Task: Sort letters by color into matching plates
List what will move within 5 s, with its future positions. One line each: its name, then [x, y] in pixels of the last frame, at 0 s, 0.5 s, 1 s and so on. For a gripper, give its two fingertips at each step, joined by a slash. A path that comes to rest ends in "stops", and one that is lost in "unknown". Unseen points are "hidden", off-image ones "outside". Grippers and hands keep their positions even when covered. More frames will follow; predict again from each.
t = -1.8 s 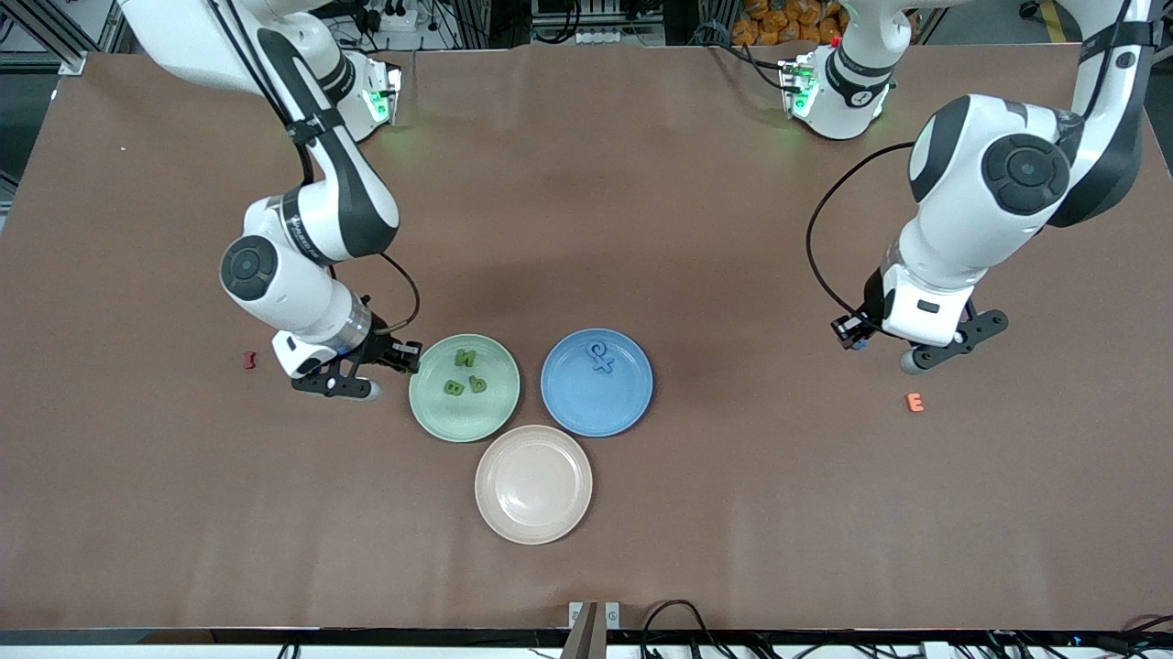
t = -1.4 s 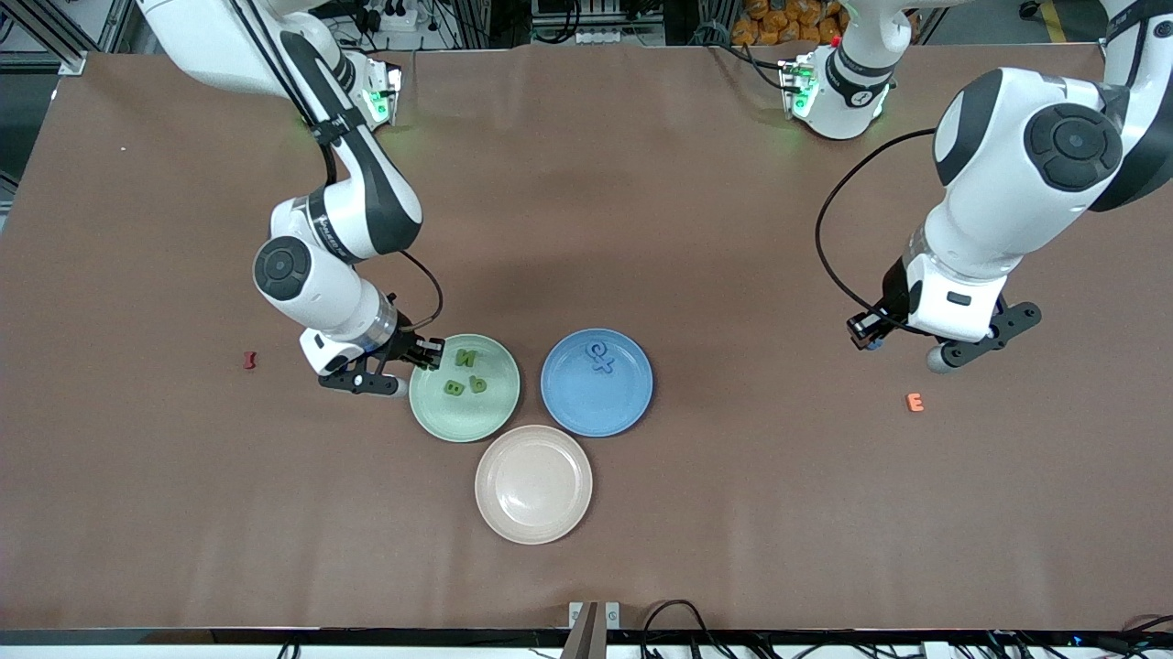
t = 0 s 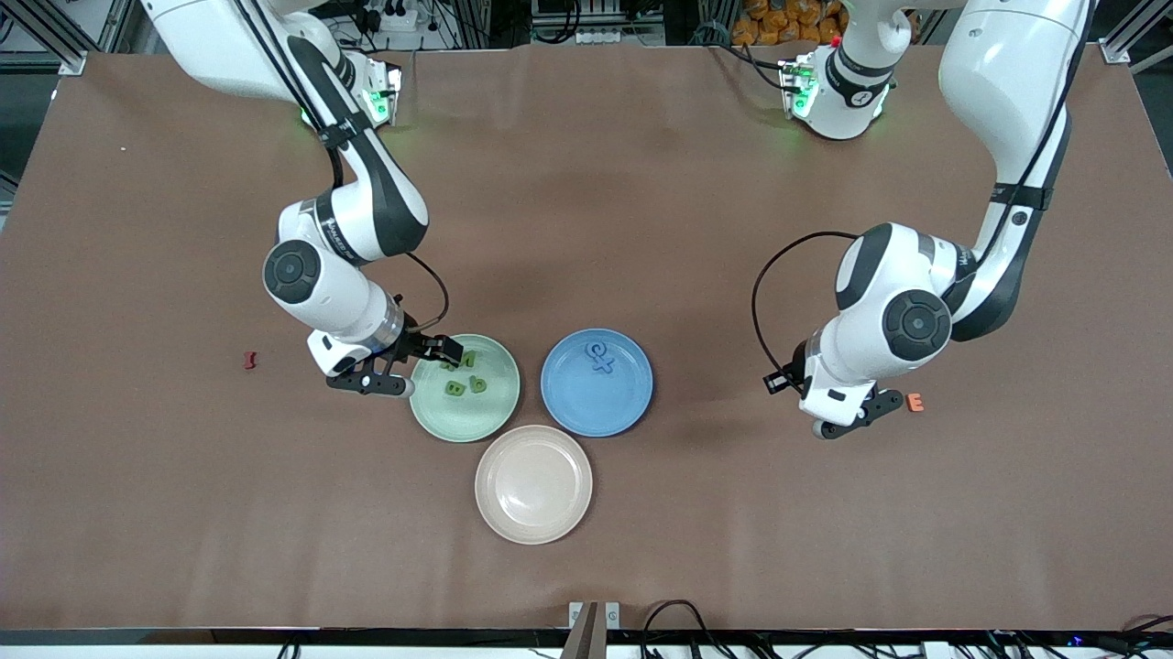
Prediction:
robot's left gripper: [776, 381]/[790, 375] [777, 392]/[792, 385] [730, 374]/[744, 367] [656, 365]/[669, 357] [608, 360]/[630, 349] [630, 381]/[676, 359] [728, 395]/[777, 375] [813, 382]/[865, 367] [858, 362]/[907, 345] [903, 363]/[943, 337] [911, 350]/[943, 323]
robot's right gripper: [409, 357]/[455, 362] [383, 369]/[432, 369] [318, 390]/[368, 383] [229, 401]/[283, 389] [177, 405]/[231, 389] [163, 401]/[217, 385] [158, 400]/[213, 385] [156, 401]/[210, 386] [149, 401]/[204, 391] [170, 396]/[222, 400] [141, 359]/[198, 364]

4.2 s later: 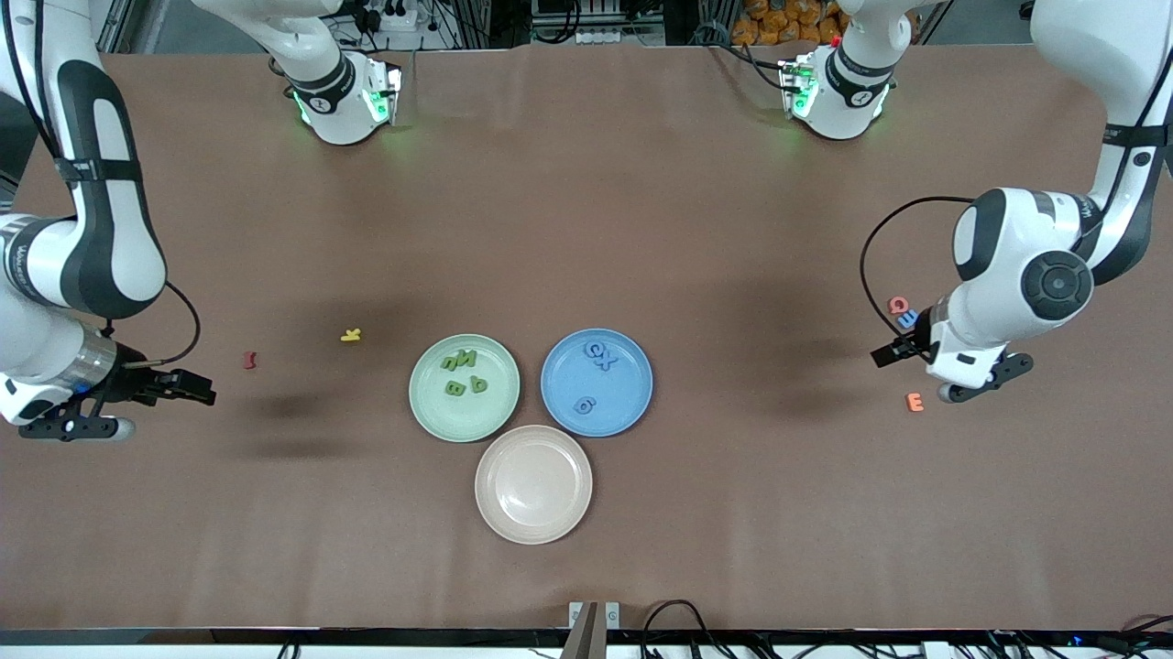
robot's left gripper: [879, 358]/[925, 336] [915, 357]/[949, 330] [903, 347]/[933, 318] [895, 335]/[925, 307] [897, 331]/[928, 304] [893, 334]/[924, 307] [903, 331]/[922, 315] [907, 330]/[922, 316] [909, 331]/[924, 317] [871, 355]/[888, 341] [802, 361]/[818, 346]
robot's right gripper: [157, 400]/[210, 399] [166, 382]/[220, 388] [117, 328]/[177, 333] [92, 257]/[160, 269] [72, 248]/[145, 263] [83, 250]/[157, 261] [84, 252]/[159, 259] [88, 255]/[163, 261] [93, 259]/[167, 265] [101, 265]/[175, 271] [103, 267]/[177, 273]

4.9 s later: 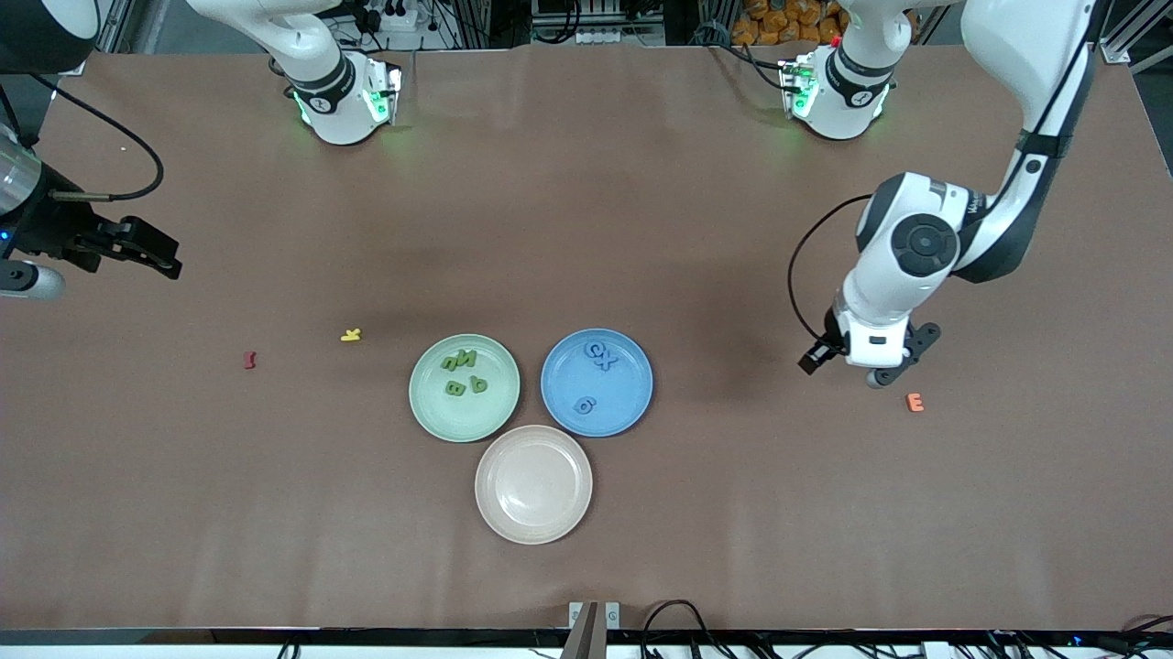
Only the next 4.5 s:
blue letter E: hidden hidden [667, 348] hidden [594, 381] stops
robot's left gripper: [816, 362]/[832, 347] [751, 353]/[767, 337] [691, 353]/[705, 336] [624, 358]/[637, 341] [587, 375]/[605, 353] [625, 408]/[651, 370] [708, 434]/[739, 398] [783, 415]/[833, 397] [885, 396]/[945, 384] [963, 309]/[1037, 304]

